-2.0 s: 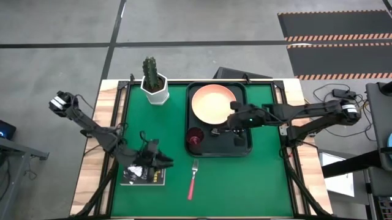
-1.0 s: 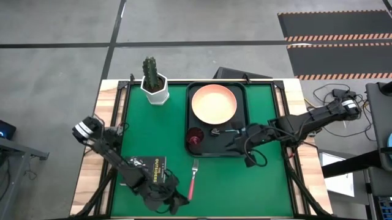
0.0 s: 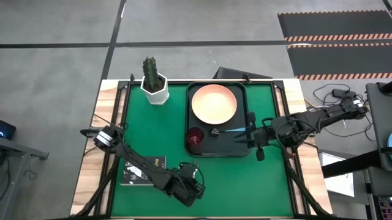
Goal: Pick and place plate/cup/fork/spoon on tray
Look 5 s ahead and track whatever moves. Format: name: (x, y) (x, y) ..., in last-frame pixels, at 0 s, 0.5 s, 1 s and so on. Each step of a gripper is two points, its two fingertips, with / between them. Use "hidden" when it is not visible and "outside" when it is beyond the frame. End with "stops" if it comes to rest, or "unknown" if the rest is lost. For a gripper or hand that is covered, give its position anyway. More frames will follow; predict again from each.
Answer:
fork with pink handle: (193, 180) hidden hidden (194, 179) (203, 180) (209, 171) (215, 161) (220, 150) (219, 151) (222, 151) (234, 155)
left gripper: (187, 180)/(200, 186) (187, 181)/(198, 185) (190, 182)/(195, 184) (192, 179)/(195, 181) (206, 174)/(208, 176) (212, 165)/(214, 168) (217, 157)/(218, 159) (221, 148)/(222, 150) (222, 148)/(223, 151) (218, 151)/(219, 155) (212, 170)/(214, 180)
right gripper: (234, 137)/(235, 142) (234, 133)/(235, 137) (235, 131)/(235, 136) (235, 131)/(236, 136) (238, 131)/(239, 137) (233, 135)/(234, 142) (227, 140)/(227, 149) (220, 145)/(221, 156) (214, 148)/(214, 155) (220, 150)/(220, 153) (236, 154)/(237, 157)

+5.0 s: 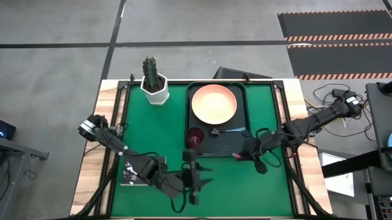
fork with pink handle: (234, 155) (233, 163) (229, 163) (228, 161) (227, 159) (227, 157) (228, 157) (228, 154) (228, 153) (229, 153) (232, 155)
left gripper: (212, 170)/(214, 180) (210, 170)/(212, 181) (213, 158)/(215, 171) (214, 156)/(215, 165) (214, 154)/(216, 160) (214, 152)/(216, 154) (214, 146)/(216, 148) (213, 143)/(215, 145) (213, 143)/(215, 145) (213, 143)/(217, 148) (208, 139)/(214, 146)
right gripper: (236, 154)/(237, 157) (241, 164)/(241, 166) (238, 165)/(238, 167) (234, 162)/(235, 165) (231, 158)/(231, 163) (227, 155)/(228, 161) (224, 147)/(225, 156) (221, 148)/(221, 155) (220, 148)/(221, 153) (221, 150)/(221, 153) (224, 153)/(224, 156)

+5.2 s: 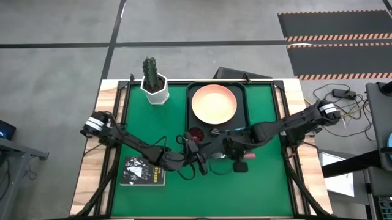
fork with pink handle: (233, 156) (230, 150) (227, 144) (226, 142) (226, 143) (227, 143) (227, 143) (222, 146) (216, 151) (214, 147) (212, 142)
left gripper: (205, 137)/(212, 144) (199, 133)/(205, 141) (193, 129)/(198, 139) (190, 128)/(195, 137) (189, 127)/(193, 137) (188, 127)/(192, 137) (187, 130)/(192, 139) (193, 139)/(196, 149) (202, 147)/(201, 158) (202, 142)/(203, 148) (203, 136)/(204, 139)
right gripper: (226, 154)/(226, 157) (227, 148)/(227, 151) (228, 142)/(229, 145) (229, 140)/(230, 143) (230, 141)/(231, 144) (231, 142)/(232, 145) (228, 141)/(228, 144) (224, 145)/(225, 148) (221, 150)/(222, 153) (218, 146)/(220, 150) (216, 142)/(217, 147)

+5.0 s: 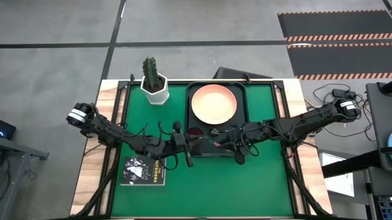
fork with pink handle: (212, 142) (210, 142) (208, 141) (208, 141) (208, 141) (211, 141) (217, 141) (224, 142) (229, 142) stops
left gripper: (203, 136)/(204, 139) (201, 132)/(202, 134) (200, 129)/(201, 131) (200, 128)/(201, 131) (199, 128)/(201, 131) (200, 129)/(202, 133) (197, 129)/(200, 135) (193, 128)/(197, 136) (190, 128)/(195, 137) (190, 128)/(195, 137) (181, 132)/(184, 140)
right gripper: (216, 142)/(217, 147) (217, 135)/(219, 143) (214, 133)/(216, 142) (208, 138)/(208, 145) (204, 137)/(204, 141) (204, 137)/(205, 140) (212, 138)/(212, 141) (221, 140)/(221, 143) (228, 141)/(228, 144) (226, 140)/(226, 144) (223, 137)/(224, 142)

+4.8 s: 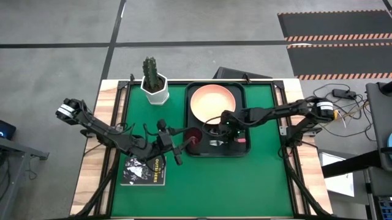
left gripper: (190, 128)/(195, 137) (167, 139)/(168, 144) (157, 137)/(157, 139) (155, 134)/(155, 136) (155, 131)/(155, 133) (155, 131)/(155, 133) (156, 133)/(156, 135) (158, 135)/(158, 136) (159, 136)/(159, 138) stops
right gripper: (224, 137)/(225, 144) (221, 135)/(223, 140) (233, 128)/(233, 131) (240, 125)/(240, 127) (245, 124)/(245, 126) (249, 126)/(249, 128) stops

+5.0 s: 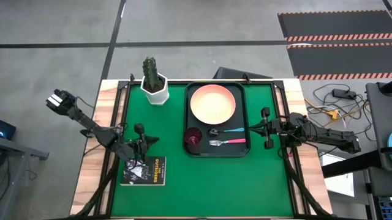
left gripper: (160, 138)/(160, 140) (160, 138)/(160, 140) (159, 137)/(159, 139) (157, 133)/(157, 135) (150, 123)/(150, 125) (146, 114)/(146, 116) (147, 113)/(147, 114) (154, 124)/(154, 126) stops

